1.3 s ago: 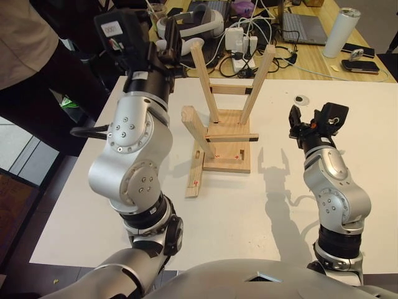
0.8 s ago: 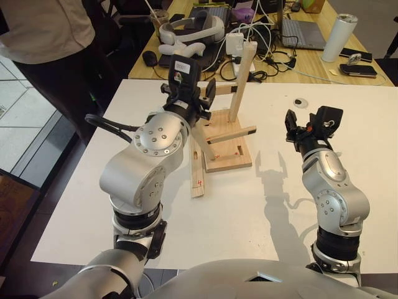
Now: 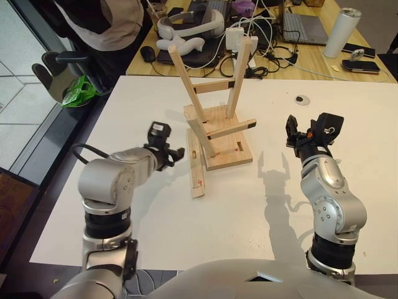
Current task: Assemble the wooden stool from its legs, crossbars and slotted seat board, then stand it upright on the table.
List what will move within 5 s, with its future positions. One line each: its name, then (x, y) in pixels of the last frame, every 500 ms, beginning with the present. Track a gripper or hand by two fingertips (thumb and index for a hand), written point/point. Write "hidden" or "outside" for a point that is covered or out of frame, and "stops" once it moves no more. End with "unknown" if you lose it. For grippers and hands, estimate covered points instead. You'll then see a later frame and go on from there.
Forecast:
wooden stool frame: (218, 114) (224, 115) (230, 115) (236, 116) stops
wooden leg marked 4: (195, 163) (197, 160) (199, 158) (200, 155) (193, 150) (94, 56) (227, 16) (294, 25) (301, 35) (303, 37) (299, 30)
left gripper: (162, 145)/(183, 149) (171, 154)/(189, 157) (181, 162)/(194, 166) (190, 171)/(200, 174) (183, 167)/(195, 169) (91, 88)/(112, 92) (189, 46)/(214, 64) (244, 51)/(265, 75) (247, 59)/(263, 83) (247, 55)/(262, 81) (243, 33)/(265, 68)
right gripper: (290, 115)/(321, 116) (295, 120)/(324, 121) (300, 125)/(328, 126) (304, 130)/(331, 130) (313, 137)/(339, 135) (315, 123)/(339, 122) (331, 55)/(347, 59) (342, 18)/(355, 19) (366, 7)/(379, 2) (368, 1)/(375, 5) (358, 0)/(363, 8)
hand on the left: outside outside outside (165, 14)/(168, 21) (163, 15)/(167, 23) (162, 11)/(166, 18) (161, 9)/(165, 16) (161, 9)/(165, 17) (162, 10)/(165, 17) (142, 36)/(142, 44) (119, 72)/(118, 80)
hand on the right: outside outside outside (178, 11)/(188, 16) (179, 6)/(186, 9) (176, 5)/(183, 7) (174, 3)/(180, 5) (173, 5)/(180, 9) (175, 8)/(183, 10) (152, 14)/(158, 20) outside

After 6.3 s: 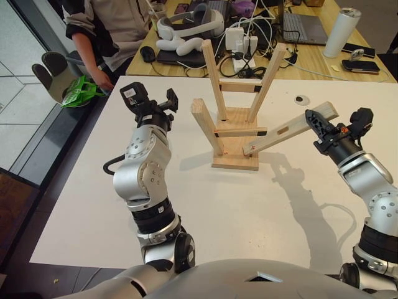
wooden stool frame: (236, 116) (238, 116) (240, 115) (242, 115) (245, 114) (245, 108) (256, 92) (249, 93) (239, 97) stops
wooden leg marked 4: (290, 128) (294, 129) (297, 129) (300, 128) (301, 125) (303, 119) (317, 89) (303, 109) (275, 89) (214, 42) (221, 26)
left gripper: (141, 91)/(170, 88) (136, 86)/(166, 82) (132, 80)/(162, 76) (128, 75)/(158, 70) (123, 72)/(153, 66) (119, 73)/(150, 67) (118, 77)/(148, 69) (119, 77)/(149, 71) (118, 36)/(152, 31) (144, 4)/(178, 0) (163, 9)/(198, 5)
right gripper: (307, 110)/(317, 113) (309, 111)/(319, 114) (311, 112)/(321, 115) (313, 113)/(322, 114) (310, 111)/(319, 112) (310, 108)/(319, 109) (324, 77)/(333, 78) (314, 97)/(323, 99) (297, 74)/(308, 76) (234, 17)/(245, 21) (248, 0)/(258, 0)
hand on the left: (112, 84)/(111, 92) (111, 82)/(110, 90) (110, 80)/(109, 88) (109, 63)/(109, 70) (115, 5)/(118, 8) (129, 15)/(133, 19) (128, 15)/(133, 19) (134, 50)/(136, 55) outside outside outside

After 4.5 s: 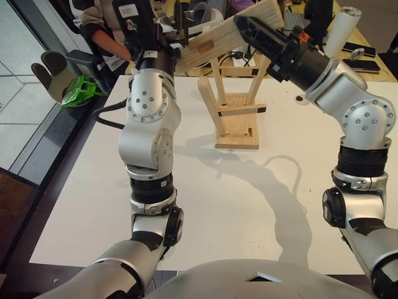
wooden stool frame: (237, 98) (237, 98) (237, 98) (237, 98) (237, 98) (237, 98) (237, 98) (238, 97) (239, 97) (234, 99) (229, 101)
wooden leg marked 4: (214, 42) (221, 26) (231, 2) (301, 92) (309, 109) (301, 109) (292, 108) (291, 106) (289, 100) (283, 98) (278, 99)
left gripper: (144, 4)/(178, 0) (163, 9)/(198, 5) (168, 11)/(203, 9) (137, 18)/(171, 15) (133, 25)/(166, 20) (135, 30)/(168, 26) (137, 36)/(170, 32) (137, 36)/(170, 33) (137, 39)/(170, 36) (138, 44)/(170, 40) (137, 46)/(169, 41)
right gripper: (234, 17)/(245, 21) (248, 0)/(258, 0) outside (333, 90)/(345, 94) (326, 90)/(337, 93) (317, 89)/(327, 92) (307, 88)/(318, 92) (303, 86)/(314, 88) (297, 78)/(308, 81) (287, 76)/(298, 78) (279, 79)/(290, 80)

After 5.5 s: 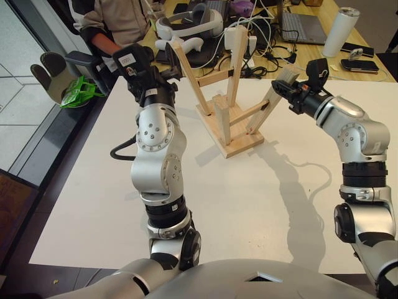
wooden stool frame: (223, 103) (216, 102) (216, 102) (218, 102) (218, 103) (218, 103) (218, 103) (218, 103) (214, 103) (212, 105) (212, 111)
wooden leg marked 4: (272, 100) (264, 98) (264, 98) (266, 98) (266, 99) (266, 100) (266, 100) (266, 100) (260, 105) (256, 109) (255, 116)
left gripper: (137, 48)/(168, 43) (137, 46)/(169, 41) (138, 44)/(170, 39) (137, 45)/(169, 40) (138, 42)/(170, 38) (142, 38)/(175, 36) (143, 36)/(175, 34) (131, 73)/(161, 69) (148, 91)/(177, 89) (122, 103)/(150, 100) (136, 100)/(163, 99)
right gripper: (272, 82)/(282, 82) (263, 80)/(274, 80) (258, 84)/(268, 83) (253, 32)/(265, 31) (235, 75)/(244, 75) (225, 96)/(232, 97) (267, 19)/(277, 20) (354, 29)/(360, 27) (291, 78)/(298, 77) (319, 98)/(331, 94) (296, 105)/(308, 102)

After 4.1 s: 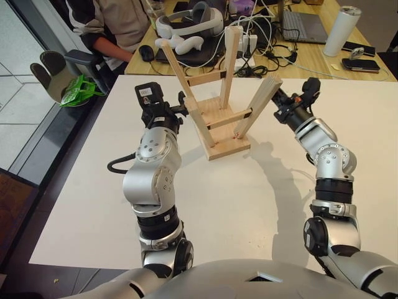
wooden stool frame: (213, 103) (212, 106) (213, 112) (215, 113) (217, 114) (218, 115) (224, 109) (223, 105) (220, 104) (219, 103) (223, 100)
wooden leg marked 4: (258, 107) (255, 109) (254, 119) (257, 118) (261, 118) (264, 120) (264, 116) (263, 108) (263, 102) (264, 101) (270, 98)
left gripper: (154, 93)/(182, 92) (115, 105)/(143, 102) (145, 97)/(172, 97) (155, 101)/(181, 100) (132, 85)/(161, 83) (103, 63)/(134, 61) outside (206, 59)/(234, 63) (174, 53)/(201, 52) (135, 59)/(163, 53) (133, 65)/(163, 60)
right gripper: (271, 89)/(278, 88) (331, 100)/(344, 96) (280, 106)/(291, 103) (268, 107)/(280, 103) (264, 98)/(275, 94) (259, 87)/(267, 85) (290, 38)/(299, 39) (283, 55)/(292, 59) (248, 97)/(259, 97) (213, 119)/(229, 108) (212, 97)/(231, 94)
hand on the left: outside outside (138, 0)/(144, 1) (142, 1)/(148, 4) (140, 22)/(144, 27) (137, 48)/(139, 54) outside (138, 54)/(139, 60) outside (136, 48)/(136, 54) (116, 81)/(113, 89)
hand on the right: outside outside outside outside outside outside outside outside outside (129, 24)/(136, 32) (141, 28)/(144, 34)

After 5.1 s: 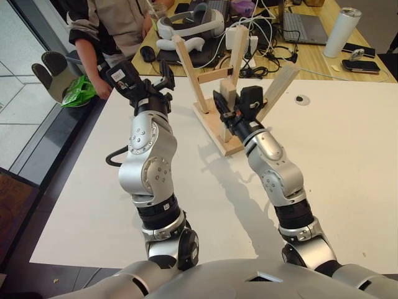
wooden stool frame: (225, 100) (248, 100) (263, 103) (283, 111) (284, 110) (286, 103) (286, 103) (283, 104) (278, 90) (262, 70) (272, 72)
wooden leg marked 4: (272, 97) (269, 133) (274, 143) (286, 158) (288, 156) (294, 148) (293, 148) (288, 148) (270, 138) (225, 112) (228, 101)
left gripper: (133, 65)/(164, 60) (125, 62)/(155, 57) (125, 61)/(156, 56) (130, 78)/(160, 73) (160, 137)/(186, 131) (180, 138)/(206, 135) (182, 143)/(207, 140) (186, 143)/(211, 140) (187, 142)/(211, 139) (186, 139)/(211, 137) (184, 138)/(210, 135)
right gripper: (214, 90)/(233, 90) (282, 75)/(295, 83) (321, 87)/(329, 99) (344, 106)/(365, 126) (272, 117)/(261, 143) (271, 103)/(264, 129) (277, 100)/(270, 128) (273, 98)/(256, 124) (279, 77)/(255, 99) (273, 81)/(251, 83) (284, 95)/(265, 93)
hand on the left: (111, 89)/(108, 98) (110, 89)/(108, 97) (110, 87)/(107, 95) (113, 90)/(111, 98) (116, 87)/(112, 96) (117, 81)/(114, 90) (128, 55)/(130, 61) (149, 25)/(153, 32) (153, 19)/(157, 26) stops

